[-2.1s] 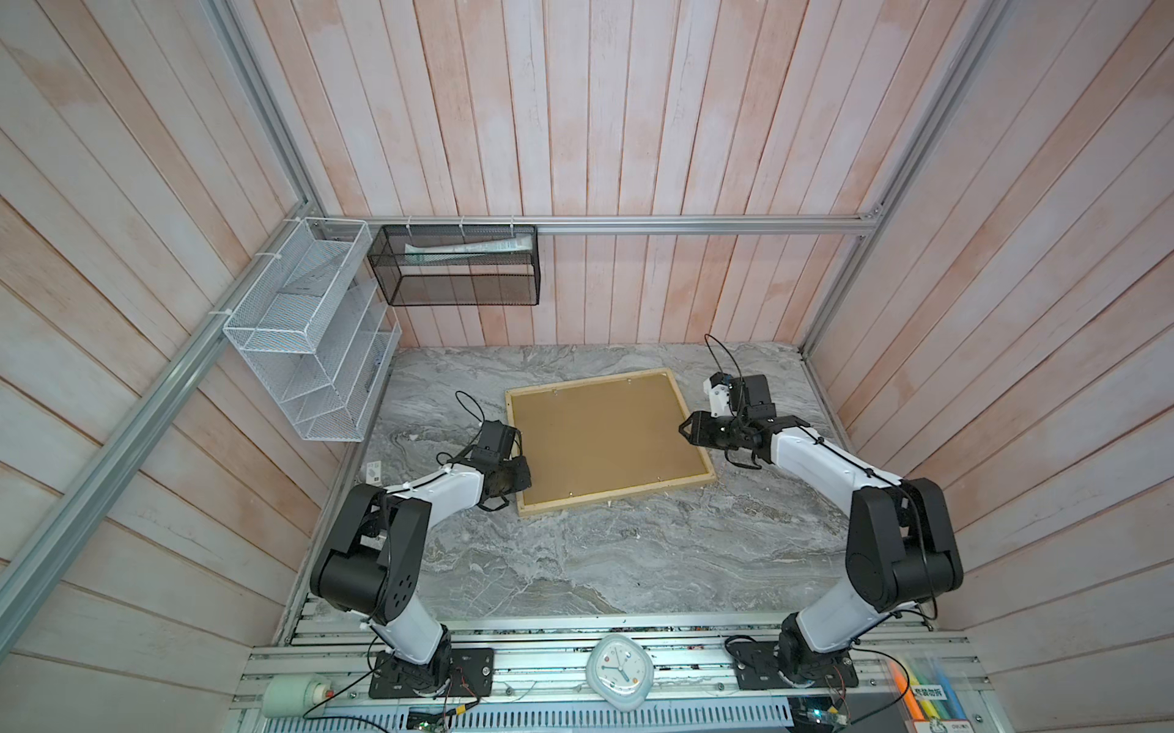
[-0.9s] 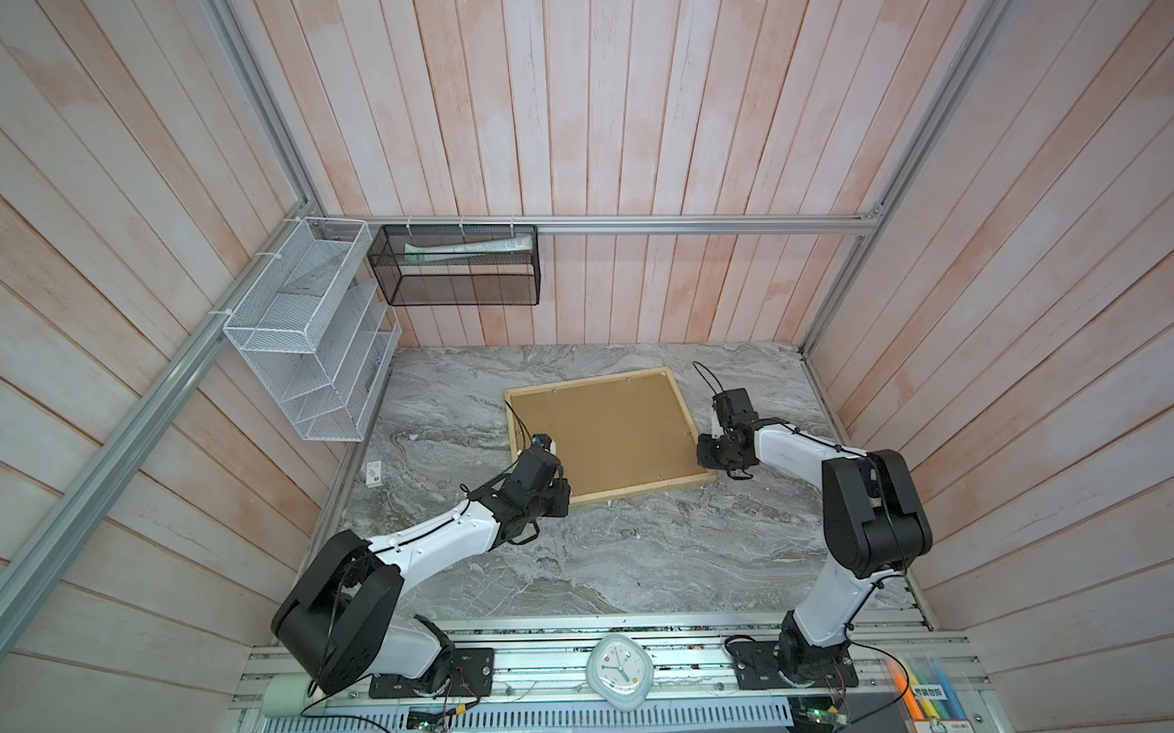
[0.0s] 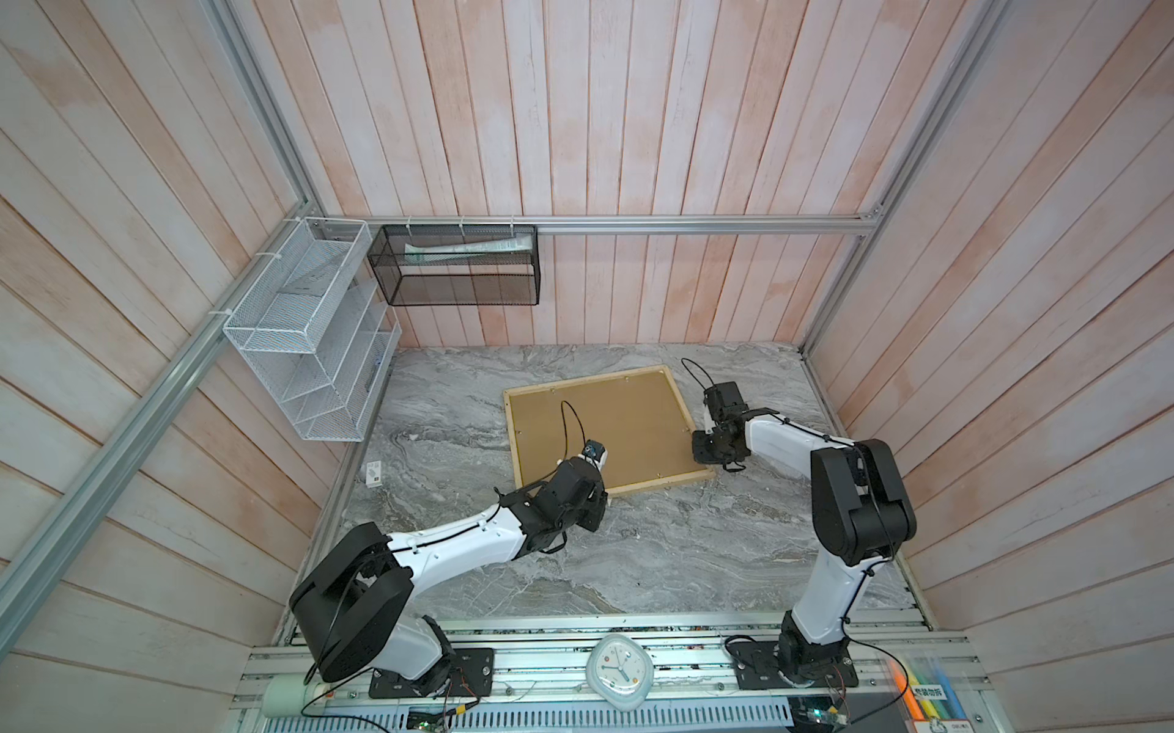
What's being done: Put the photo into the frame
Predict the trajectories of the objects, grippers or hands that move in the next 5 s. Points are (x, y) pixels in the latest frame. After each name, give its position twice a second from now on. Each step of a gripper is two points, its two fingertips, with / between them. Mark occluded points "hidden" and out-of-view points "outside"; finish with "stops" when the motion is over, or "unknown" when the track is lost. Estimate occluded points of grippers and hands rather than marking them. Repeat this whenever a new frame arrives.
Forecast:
wooden picture frame with forest photo: (600, 434) (602, 432) (605, 427) (607, 427) (609, 425) (609, 426) (609, 428) (609, 429) (612, 422) (615, 415) (614, 411)
robot's left gripper: (588, 489)/(605, 497) (595, 492)/(615, 506) (608, 491)/(628, 511) (614, 489)/(632, 509) (619, 475)/(633, 493) (622, 469)/(632, 484) (628, 472)/(632, 479) (626, 469)/(629, 477) (640, 451)/(644, 460) (641, 442)/(646, 452) (642, 409)/(650, 417)
robot's right gripper: (703, 456)/(708, 456) (702, 458)/(707, 458) (710, 444)/(715, 444) (713, 443)/(718, 443) (716, 443)/(721, 442) (718, 447)/(723, 446) (720, 443)/(724, 443) (756, 419)/(776, 422) (778, 430)/(801, 437) (785, 425)/(808, 434) (793, 428)/(817, 437)

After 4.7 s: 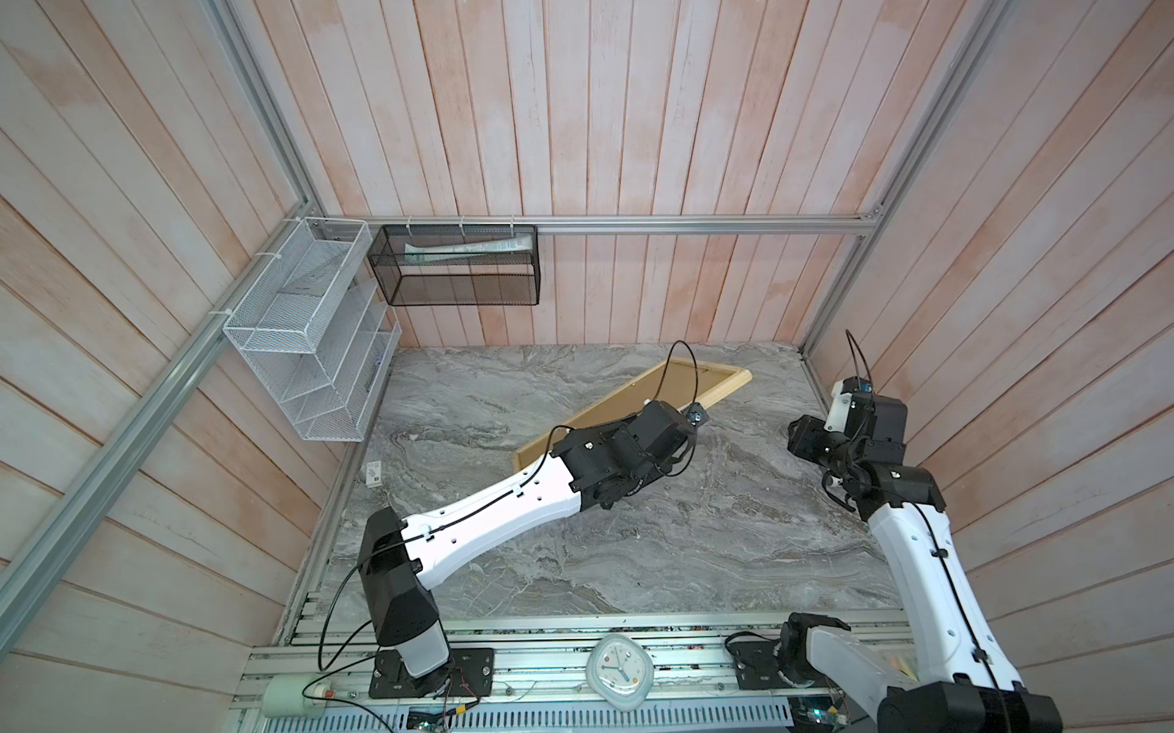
wooden picture frame with forest photo: (616, 412) (613, 410) (609, 408) (609, 408) (612, 420) (614, 443) (614, 450) (612, 455) (611, 461) stops
robot's left gripper: (642, 430)/(649, 440) (635, 390)/(645, 397) (604, 360)/(613, 361) (564, 370)/(569, 366) (567, 384)/(571, 380) (566, 410)/(570, 406) (561, 423)/(567, 417) (550, 434)/(559, 424) (541, 449)/(552, 440) (534, 456)/(546, 447) (521, 449)/(534, 442)
robot's right gripper: (792, 426)/(816, 434) (792, 430)/(815, 439) (787, 434)/(810, 442) (782, 434)/(804, 442) (782, 434)/(804, 443) (781, 435)/(803, 443) (777, 437)/(798, 446) (774, 440)/(795, 449) (748, 442)/(768, 449) (711, 455)/(729, 459) (710, 461)/(724, 465)

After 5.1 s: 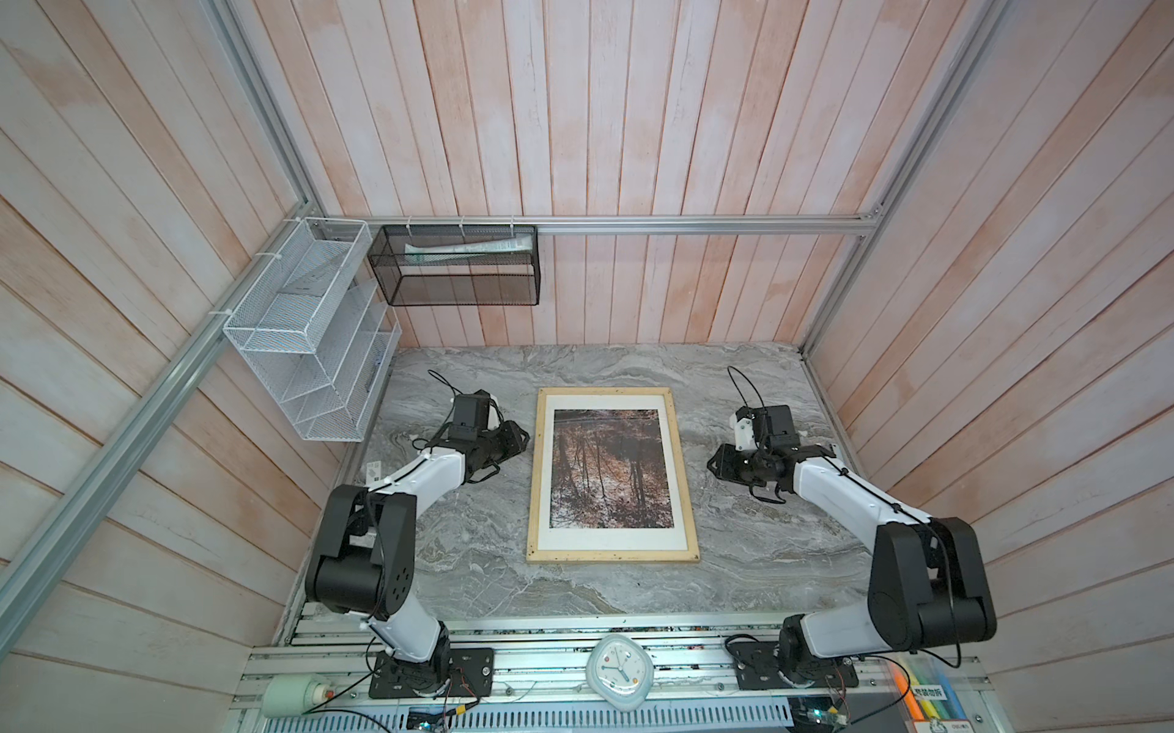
robot's left gripper: (515, 443)/(528, 436) (504, 474)/(516, 469) (514, 511)/(523, 508) (520, 530)/(529, 527) (538, 541)/(547, 539) (563, 542)/(571, 540) (568, 547)/(577, 546) (524, 509)/(541, 505) (505, 445)/(525, 439) (505, 430)/(522, 425) (510, 433)/(527, 428)
robot's right gripper: (709, 465)/(722, 468) (708, 468)/(715, 470) (702, 457)/(705, 457) (697, 434)/(697, 434) (686, 424)/(686, 424) (667, 411)/(667, 411) (649, 407)/(649, 407) (688, 420)/(693, 422) (703, 468)/(715, 472) (704, 512)/(719, 518) (700, 520)/(714, 528)

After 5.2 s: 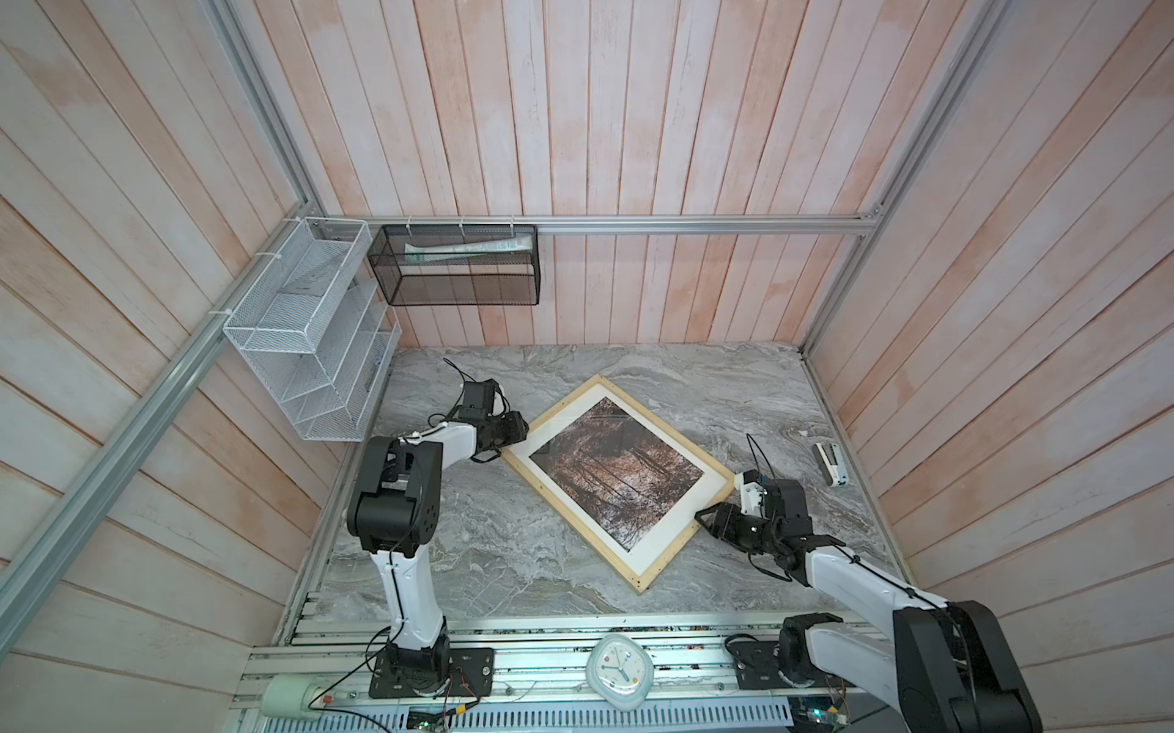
robot's left gripper: (512, 433)/(528, 428) (506, 444)/(521, 439) (509, 491)/(526, 486) (525, 540)/(543, 535) (532, 509)/(553, 504) (524, 445)/(546, 440) (509, 404)/(528, 396) (509, 415)/(527, 407) (510, 420)/(527, 413) (512, 436)/(528, 428) (526, 471)/(542, 463)
robot's right gripper: (697, 515)/(712, 523) (692, 493)/(706, 501) (688, 450)/(701, 456) (664, 419)/(675, 423) (686, 420)/(696, 425) (700, 457)/(711, 463) (690, 514)/(702, 520) (674, 519)/(687, 525) (668, 509)/(681, 515) (670, 489)/(682, 495) (673, 462)/(685, 468)

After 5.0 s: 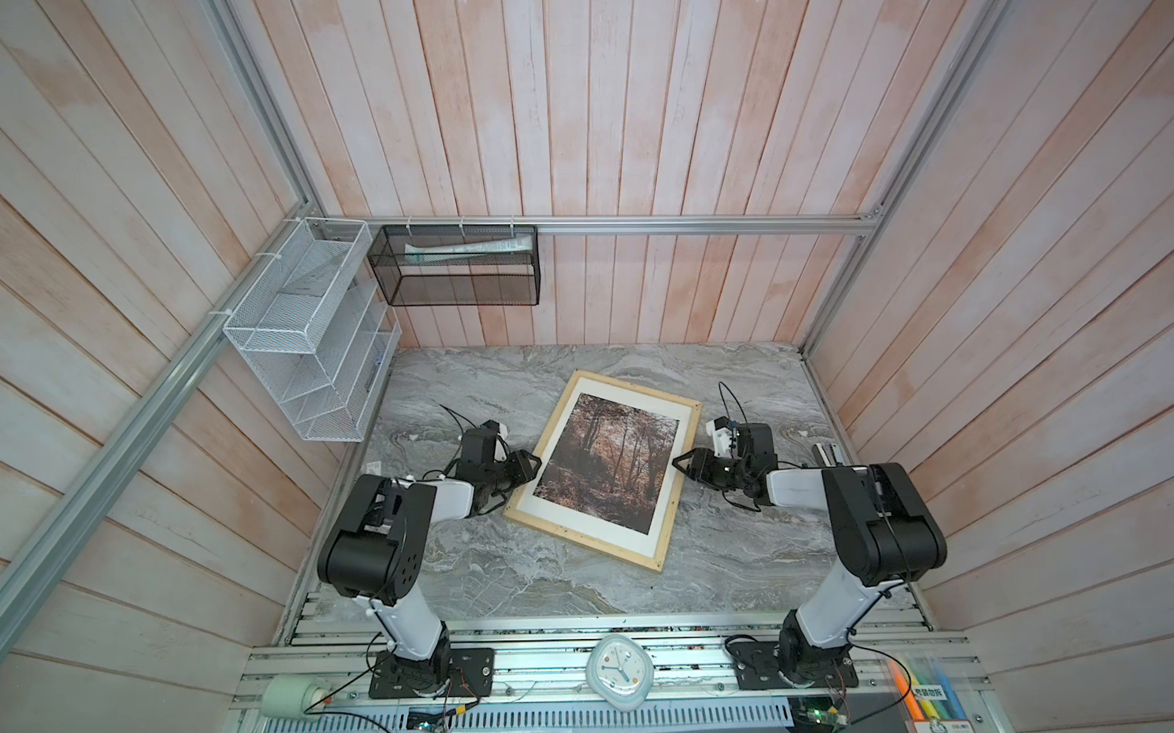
robot's left gripper: (526, 471)/(542, 463) (534, 489)/(550, 480) (532, 486)/(550, 477) (513, 468)/(535, 460) (488, 436)/(517, 429) (467, 444)/(513, 435) (439, 437)/(484, 422) (416, 459)/(459, 442) (409, 464)/(454, 451) (417, 453)/(461, 444) (429, 445)/(472, 441)
robot's right gripper: (673, 462)/(685, 468) (667, 444)/(678, 450) (669, 444)/(679, 450) (685, 434)/(695, 441) (707, 415)/(721, 419) (713, 415)/(745, 425) (732, 415)/(769, 426) (751, 417)/(793, 430) (759, 431)/(801, 444) (757, 429)/(799, 441) (748, 442)/(792, 448)

